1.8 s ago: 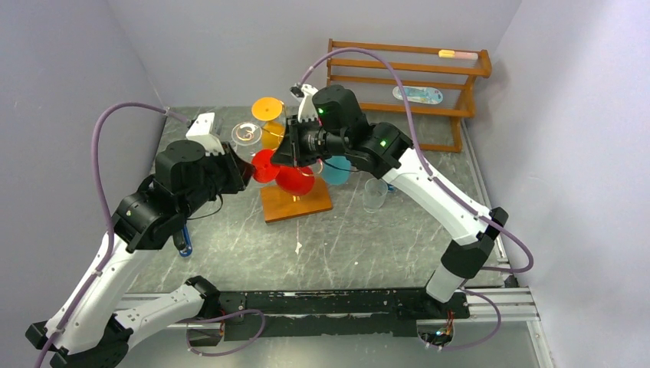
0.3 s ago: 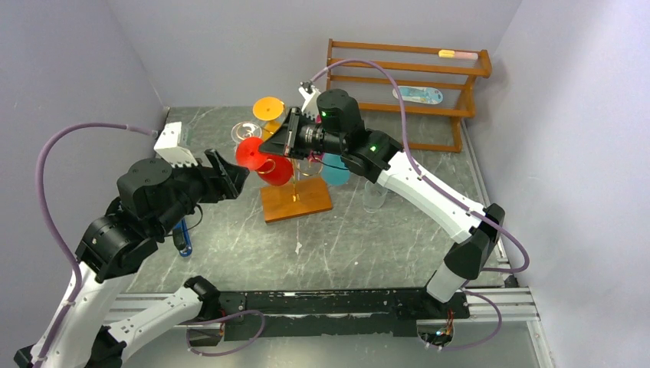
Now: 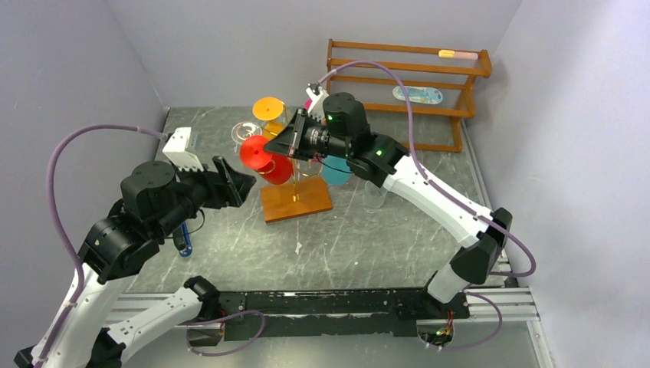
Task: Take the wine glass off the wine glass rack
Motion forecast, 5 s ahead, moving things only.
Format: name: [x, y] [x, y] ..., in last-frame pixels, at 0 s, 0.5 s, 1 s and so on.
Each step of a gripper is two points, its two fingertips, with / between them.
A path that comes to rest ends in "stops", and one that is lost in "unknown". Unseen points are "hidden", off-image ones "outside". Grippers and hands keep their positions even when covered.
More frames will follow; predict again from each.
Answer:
red wine glass: [270, 164] [277, 163] [281, 171] [281, 187] [301, 212] [309, 219] [313, 220] stops
robot's left gripper: [227, 176]/[254, 177] [240, 188]/[266, 195] [247, 197]/[267, 205] [242, 193]/[262, 202] [272, 210]/[283, 222] [285, 221]/[292, 232] [282, 224]/[290, 232] [286, 220]/[294, 229] [309, 232]/[315, 242] [319, 236]/[322, 239] [324, 240]/[324, 241]
robot's right gripper: [266, 146]/[266, 147] [275, 147]/[275, 147] [280, 155]/[280, 155] [283, 170]/[283, 171] [304, 203]/[305, 202] [322, 224]/[322, 224] [325, 222]/[325, 221] [323, 220]/[323, 220] [323, 219]/[323, 219] [327, 220]/[327, 220] [328, 222]/[328, 222]

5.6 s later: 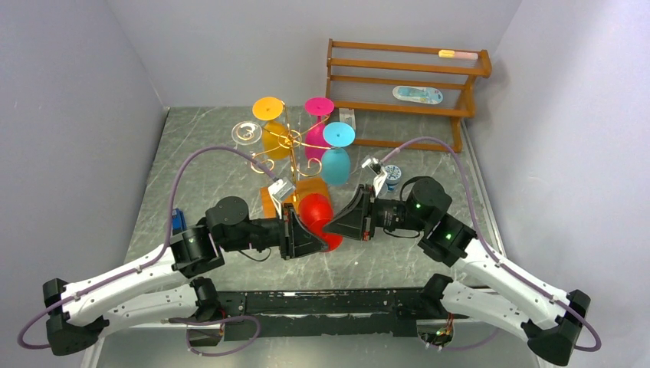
red wine glass: [319, 219] [319, 222] [320, 220] [319, 219] [312, 218] [316, 219] [320, 226] [324, 233] [327, 239] stops
robot's left gripper: [328, 245]/[328, 246] [326, 246]/[327, 247] [327, 242]/[328, 245] [329, 247]/[329, 248] [320, 250]/[320, 251] [319, 256]/[319, 256] [314, 265]/[314, 266] [315, 280]/[314, 281] [314, 283]/[314, 284] [311, 289]/[310, 290] [310, 287]/[310, 288]
robot's right gripper: [322, 227]/[323, 225] [321, 227]/[321, 227] [324, 227]/[324, 227] [324, 223]/[330, 210] [351, 183]/[376, 184] [350, 195]/[365, 200] [350, 206]/[353, 201] [349, 209]/[350, 204] [349, 220]/[346, 216] [344, 223]/[341, 220] [341, 220]/[338, 216]

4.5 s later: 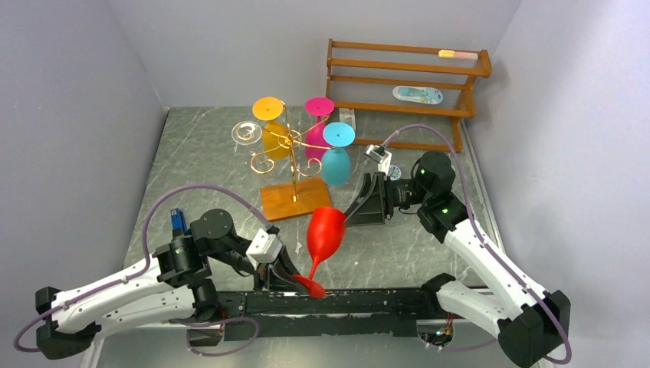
red wine glass: [323, 243] [329, 242] [330, 241] [335, 241] [337, 242] [337, 242] [351, 234] [377, 219] [399, 207] [402, 190] [403, 188]
robot's left gripper: [311, 289]/[310, 290] [310, 287]/[310, 288] [312, 285]/[311, 286] [311, 286]/[311, 286] [312, 285]/[311, 286] [315, 273]/[310, 290] [313, 254]/[311, 284] [297, 235]/[305, 267] [276, 224]/[295, 247] [267, 219]/[290, 237] [248, 214]/[275, 227]
robot's right gripper: [344, 223]/[341, 219] [340, 220]/[338, 215] [341, 223]/[339, 220] [345, 225]/[343, 224] [347, 228]/[347, 228] [346, 229]/[346, 229] [342, 223]/[342, 223] [369, 209]/[370, 209] [398, 204]/[399, 204] [395, 184]/[396, 184] [390, 182]/[392, 182]

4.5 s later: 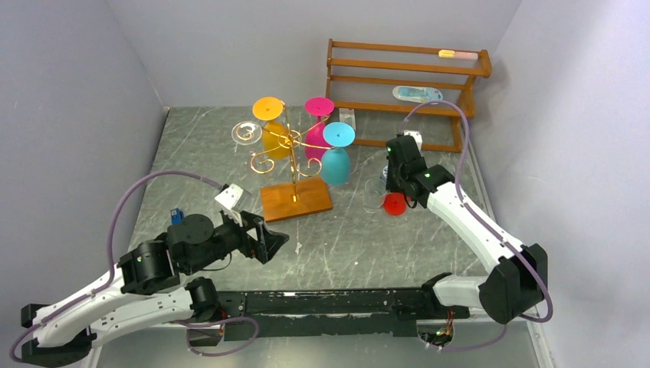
robot's left gripper: [265, 218]/[288, 235] [248, 213]/[275, 226] [244, 213]/[273, 224] [240, 205]/[272, 212] [226, 195]/[260, 199] [232, 155]/[271, 159] [219, 106]/[258, 105] [206, 125]/[237, 121] [231, 132]/[248, 130] [236, 133]/[247, 132] [239, 133]/[244, 133]
robot's right gripper: [394, 182]/[394, 182] [390, 182]/[392, 182] [391, 180]/[393, 180] [383, 175]/[397, 175] [385, 164]/[406, 167] [386, 173]/[409, 176] [385, 172]/[410, 176] [381, 173]/[407, 176] [370, 177]/[393, 178] [364, 183]/[386, 184] [360, 178]/[379, 179]

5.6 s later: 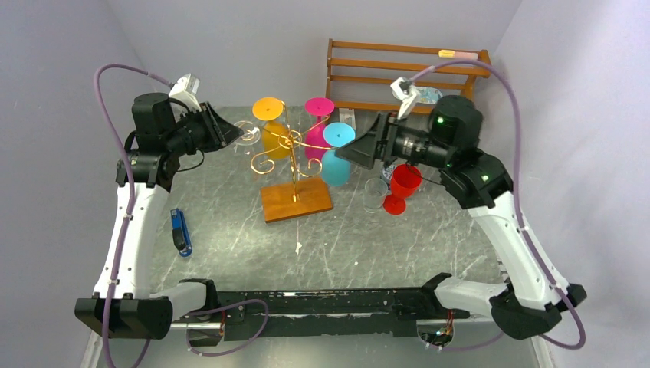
clear wine glass: [249, 140] [250, 140] [252, 140] [252, 138] [248, 137] [248, 134] [252, 134] [257, 138] [258, 143] [252, 144] [244, 164]
robot's left gripper: [238, 133]/[242, 132] [238, 130]/[241, 129] [243, 129]/[245, 129] [243, 128]/[244, 128] [238, 128]/[239, 127] [238, 120]/[238, 119] [243, 121]/[244, 121] [249, 127]/[249, 127] [248, 134]/[249, 134] [242, 134]/[243, 133] [228, 149]/[229, 148]
robot's right gripper: [336, 151]/[349, 147] [319, 171]/[333, 166] [319, 176]/[333, 172] [325, 177]/[339, 174] [326, 176]/[341, 173] [327, 176]/[343, 173] [327, 176]/[343, 173] [327, 177]/[343, 175] [327, 178]/[343, 176] [328, 180]/[344, 179] [332, 182]/[348, 181]

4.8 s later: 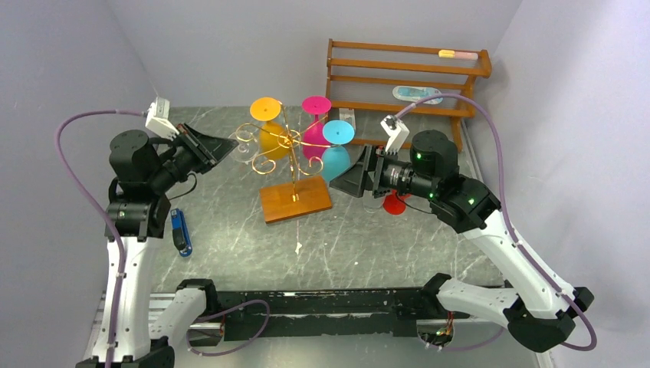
clear wine glass: [245, 152] [244, 180] [250, 207] [258, 217] [268, 214] [278, 211] [293, 216] [308, 222] [309, 222] stops
robot's left gripper: [235, 142]/[235, 141] [226, 163]/[227, 163] [245, 213]/[246, 214] [242, 209]/[243, 209] [247, 207]/[248, 207] [273, 203]/[274, 203] [281, 208]/[281, 208] [304, 214]/[305, 215] [305, 215]/[305, 215] [302, 231]/[307, 237] [317, 238]/[322, 244]
robot's right gripper: [331, 182]/[347, 180] [341, 186]/[356, 184] [346, 195]/[356, 193] [336, 200]/[345, 198] [331, 201]/[341, 198] [329, 203]/[341, 200] [320, 210]/[329, 206] [312, 217]/[317, 214] [312, 218]/[312, 218] [318, 218]/[318, 218] [319, 217]/[319, 217]

